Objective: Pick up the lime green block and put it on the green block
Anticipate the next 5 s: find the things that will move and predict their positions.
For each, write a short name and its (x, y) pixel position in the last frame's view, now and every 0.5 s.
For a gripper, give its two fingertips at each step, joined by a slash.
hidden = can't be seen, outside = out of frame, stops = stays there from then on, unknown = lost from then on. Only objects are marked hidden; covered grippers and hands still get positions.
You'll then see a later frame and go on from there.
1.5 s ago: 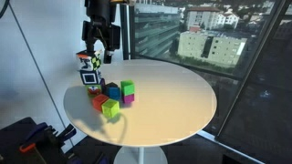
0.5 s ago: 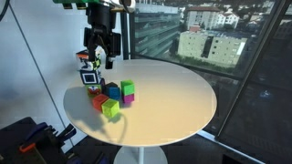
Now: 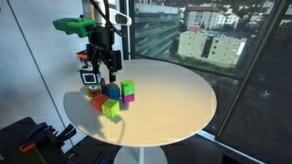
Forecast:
gripper: (112, 82)/(97, 75) (112, 92)/(98, 84) (114, 101)/(101, 92) (117, 106)/(103, 99) (118, 111)/(103, 104) (117, 113)/(103, 106) (116, 112)/(102, 106) (115, 112)/(101, 106) stops

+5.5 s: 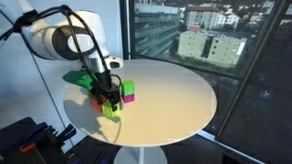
lime green block: (111, 108) (111, 108) (110, 108) (111, 108) (113, 108) (115, 103) (114, 94) (116, 84) (118, 77) (121, 76) (123, 75)
gripper: (115, 111)/(101, 105) (115, 111)/(102, 105) (116, 110)/(103, 104) (119, 107)/(107, 101) (118, 107)/(111, 104) (120, 101)/(114, 98) (120, 92)/(113, 90) (122, 81)/(116, 80) (123, 75)/(118, 74) (126, 74)/(121, 73) (127, 74)/(122, 72)

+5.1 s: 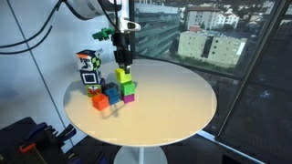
gripper: (128, 73)/(123, 72) (129, 74)/(125, 72) (131, 75)/(126, 73) (131, 75)/(127, 74) (133, 75)/(126, 72) (132, 72)/(124, 69) (129, 67)/(120, 64) (123, 62)/(112, 60) (121, 58)/(107, 56) (121, 52)/(104, 50) (116, 47)/(99, 44)

